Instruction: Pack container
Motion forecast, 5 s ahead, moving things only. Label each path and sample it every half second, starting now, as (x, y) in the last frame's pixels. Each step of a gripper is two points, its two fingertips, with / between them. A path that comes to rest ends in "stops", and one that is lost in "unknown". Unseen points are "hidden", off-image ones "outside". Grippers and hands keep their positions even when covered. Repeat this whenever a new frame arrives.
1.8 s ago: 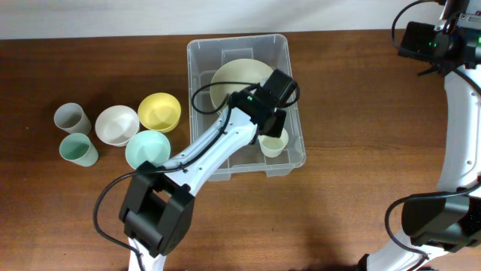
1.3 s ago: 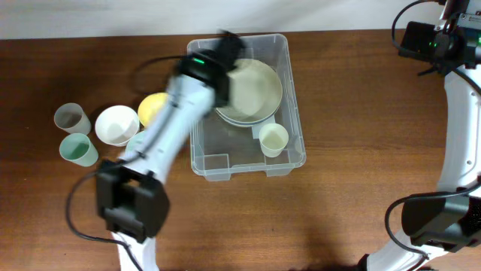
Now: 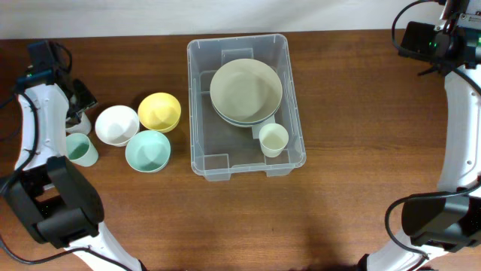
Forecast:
grey cup: (73, 120) (73, 120) (73, 120) (73, 120) (73, 120) (73, 120) hidden hidden hidden hidden (277, 138)
robot's left gripper: (62, 116)/(85, 103) (69, 119)/(91, 107) (69, 116)/(91, 105) (75, 116)/(89, 110) (75, 116)/(85, 112) (79, 114)/(81, 113) (77, 106)/(77, 106) (137, 54)/(137, 54) (245, 96)/(245, 96) (294, 133)/(294, 133) (291, 132)/(291, 132)

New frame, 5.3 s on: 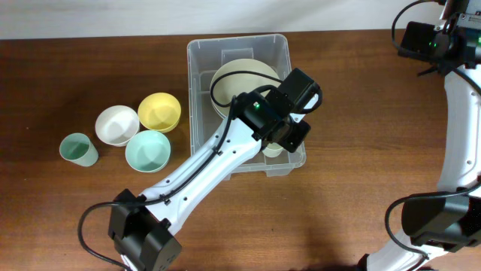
green cup: (78, 150) (78, 150) (78, 150) (78, 150) (78, 150) (78, 150) (76, 153) (90, 143) (146, 96) (219, 88) (253, 111)
robot's left gripper: (288, 128)/(292, 131) (244, 89)/(276, 103) (68, 101)/(109, 89) (57, 147)/(86, 117) (68, 145)/(91, 117) (72, 150)/(84, 133) (80, 148)/(85, 141) (74, 138)/(75, 137) (119, 71)/(120, 71) (235, 90)/(235, 90) (277, 113)/(278, 114)

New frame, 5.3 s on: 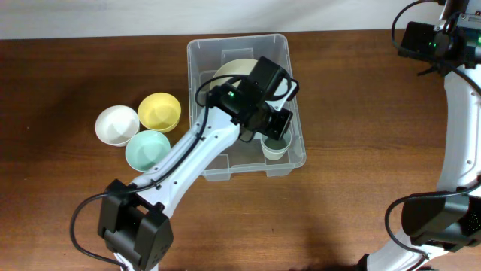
green cup: (273, 124) (278, 135) stops
small white bowl: (117, 126) (117, 126) (117, 126) (117, 126) (117, 126) (118, 125) (121, 122) (112, 106) (148, 99) (231, 127) (227, 144)
robot's left gripper: (282, 124)/(282, 124) (287, 136)/(288, 136) (276, 130)/(294, 139) (202, 78)/(223, 80) (69, 92)/(95, 75) (90, 127)/(113, 109) (106, 133)/(114, 127) (100, 126)/(100, 126) (153, 98)/(153, 98) (216, 127)/(216, 127) (211, 143)/(216, 143)

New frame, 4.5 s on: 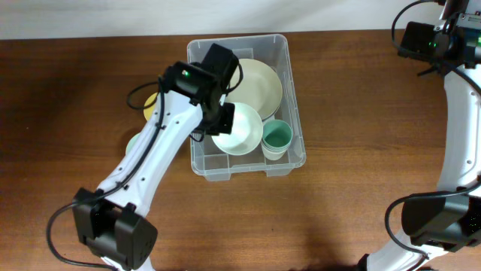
small white bowl: (237, 129) (226, 145) (228, 146) (228, 145) (228, 145) (228, 145) (228, 145) (228, 145) (226, 146) stops
mint green bowl: (148, 151) (148, 151) (148, 151) (148, 151) (151, 151) (154, 141) (159, 114) (217, 120) (229, 135) (224, 145) (224, 145)
robot's left gripper: (216, 129)/(216, 129) (210, 142)/(218, 143) (156, 87)/(179, 84) (114, 130)/(140, 123) (130, 163)/(149, 156) (140, 164)/(140, 164) (131, 121)/(131, 121) (206, 120)/(206, 120) (209, 127)/(217, 127) (141, 94)/(163, 87) (142, 117)/(164, 105)

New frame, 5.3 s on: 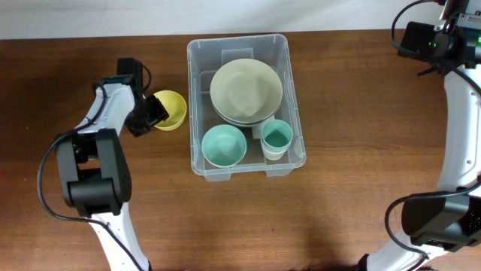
yellow bowl: (165, 110) (153, 115) (184, 87) (217, 108) (228, 123) (233, 139) (226, 143) stops
robot's left gripper: (147, 130)/(164, 120) (146, 130)/(146, 130) (164, 88)/(164, 88) (212, 118)/(212, 118) (208, 125)/(208, 125) (200, 125)/(215, 125) (154, 99)/(172, 94) (98, 100)/(134, 82) stops
robot's right gripper: (412, 40)/(456, 50) (412, 40)/(456, 50) (412, 40)/(456, 50) (412, 40)/(456, 50) (412, 40)/(456, 50) (412, 40)/(456, 50) (412, 40)/(456, 50) (412, 40)/(456, 50) (412, 40)/(456, 50) (414, 39)/(459, 49) (477, 82)/outside

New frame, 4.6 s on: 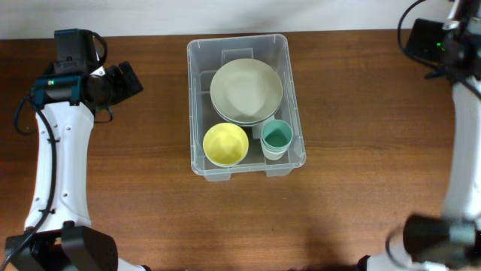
robot's left gripper: (98, 100)/(134, 81) (98, 100)/(134, 81) (97, 99)/(134, 81) (97, 99)/(134, 81) (97, 99)/(134, 81) (97, 99)/(134, 81) (97, 99)/(134, 81) (97, 99)/(134, 81) (98, 99)/(135, 80) (27, 118)/(80, 94) (42, 269)/(96, 254)
robot's right gripper: (422, 32)/(468, 44) outside (373, 144)/(425, 143) (360, 151)/(400, 154) (356, 154)/(394, 159) (349, 161)/(386, 166) stops

